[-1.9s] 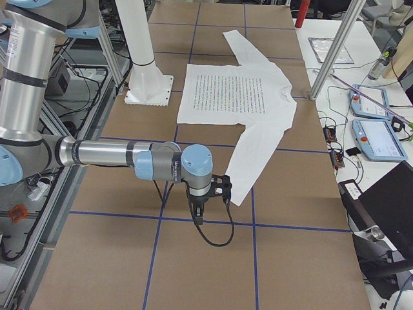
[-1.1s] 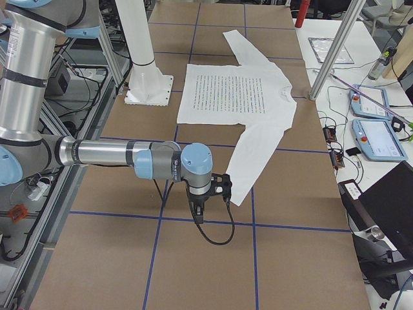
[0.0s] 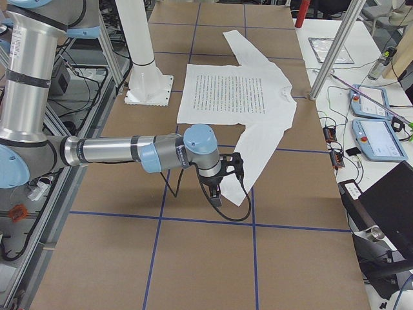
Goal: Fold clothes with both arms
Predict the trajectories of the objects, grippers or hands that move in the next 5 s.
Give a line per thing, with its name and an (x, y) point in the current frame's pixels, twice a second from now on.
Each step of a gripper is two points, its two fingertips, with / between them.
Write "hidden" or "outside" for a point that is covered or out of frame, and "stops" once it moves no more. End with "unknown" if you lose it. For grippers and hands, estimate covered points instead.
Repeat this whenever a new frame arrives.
white printed long-sleeve shirt: (243, 105) (243, 105) (243, 105) (243, 105) (243, 105) (243, 105) (244, 104) (244, 102) (242, 98) (240, 94) (239, 92)
robot's right gripper: (216, 181)/(219, 203) (226, 177)/(223, 198) (228, 175)/(224, 193) (228, 181)/(224, 198) (226, 183)/(223, 198) (226, 186)/(224, 196) (225, 190)/(225, 190) (236, 166)/(236, 166) (258, 117)/(258, 117) (258, 75)/(258, 75) (250, 62)/(251, 62)

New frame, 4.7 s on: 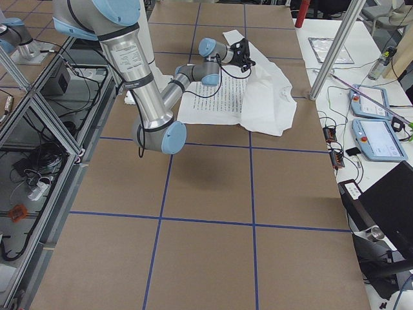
robot's left gripper: outside outside outside outside outside outside outside (238, 4)/(232, 9) (233, 15)/(227, 21) (228, 25)/(224, 30) (226, 29)/(223, 34)
robot's right gripper: (254, 65)/(254, 65) (247, 61)/(247, 61) (244, 59)/(244, 60) (239, 58)/(240, 60) (237, 54)/(238, 59) (240, 55)/(239, 67) (249, 74)/(247, 84) (253, 101)/(254, 115) (241, 139)/(247, 157) (235, 150)/(240, 169) (235, 150)/(240, 169)

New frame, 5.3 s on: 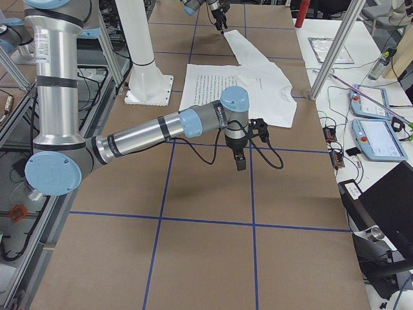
robot's left gripper: (226, 30)/(223, 35) (226, 31)/(223, 36) (225, 33)/(223, 37) (225, 35)/(225, 35) (229, 36)/(229, 36) (239, 45)/(239, 45) (244, 55)/(244, 55) (238, 64)/(238, 64) (231, 78)/(231, 78) (226, 85)/(225, 86) (231, 73)/(227, 76)
robot's right gripper: (235, 151)/(240, 169) (235, 151)/(240, 169) (235, 151)/(240, 170) (235, 151)/(241, 169) (236, 150)/(241, 169) (235, 150)/(241, 169) (235, 151)/(240, 170) (235, 151)/(241, 169) (236, 151)/(241, 169) (236, 150)/(241, 169) (241, 139)/(245, 158)

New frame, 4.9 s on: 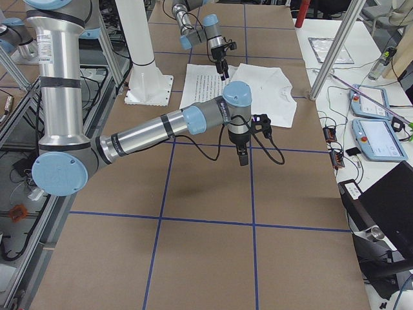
robot's left gripper: (228, 78)/(225, 80) (238, 57)/(232, 60) (242, 37)/(234, 42) (245, 29)/(236, 33) stops
robot's right gripper: (239, 145)/(243, 163) (246, 122)/(247, 138) (239, 100)/(237, 112) (236, 93)/(232, 102) (240, 90)/(236, 97) (236, 90)/(232, 96) (236, 92)/(232, 97) (236, 93)/(234, 98) (235, 95)/(233, 97) (233, 96)/(233, 96) (233, 108)/(233, 108)

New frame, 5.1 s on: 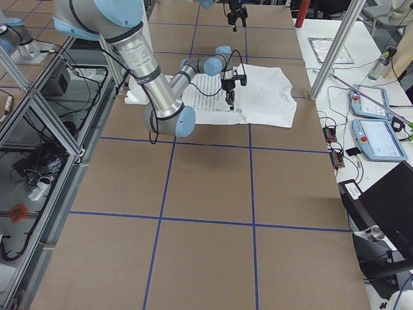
robot's left gripper: (244, 28)/(235, 32) (244, 28)/(235, 33) (239, 33)/(232, 37) (220, 46)/(215, 50) (205, 54)/(201, 59) (198, 59)/(195, 65) (194, 63)/(192, 66) (193, 64)/(191, 66) (192, 64)/(190, 67) stops
robot's right gripper: (232, 110)/(232, 110) (232, 109)/(231, 112) (224, 96)/(221, 106) (208, 102)/(205, 113) (197, 105)/(195, 117) stops

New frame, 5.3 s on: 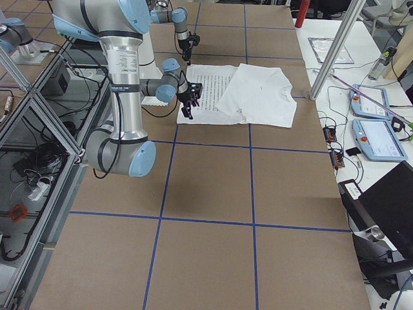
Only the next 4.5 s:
white printed long-sleeve shirt: (237, 96) (237, 96) (237, 96) (237, 96) (237, 96) (237, 95) (234, 94) (225, 90) (228, 92) (231, 94)
robot's left gripper: (190, 66)/(190, 66) (190, 64)/(190, 64) (192, 64)/(192, 64) (192, 63)/(192, 63) (192, 63)/(192, 63) (192, 63)/(192, 63) (191, 59)/(191, 59) (180, 35)/(180, 35) (188, 31)/(188, 31) (217, 30)/(217, 30)
robot's right gripper: (195, 107)/(192, 119) (192, 110)/(189, 121) (186, 111)/(183, 121) (183, 117)/(180, 125) (182, 119)/(180, 125) (181, 121)/(180, 122) (180, 113)/(180, 113) (169, 89)/(169, 90) (180, 80)/(180, 80) (207, 80)/(207, 80)

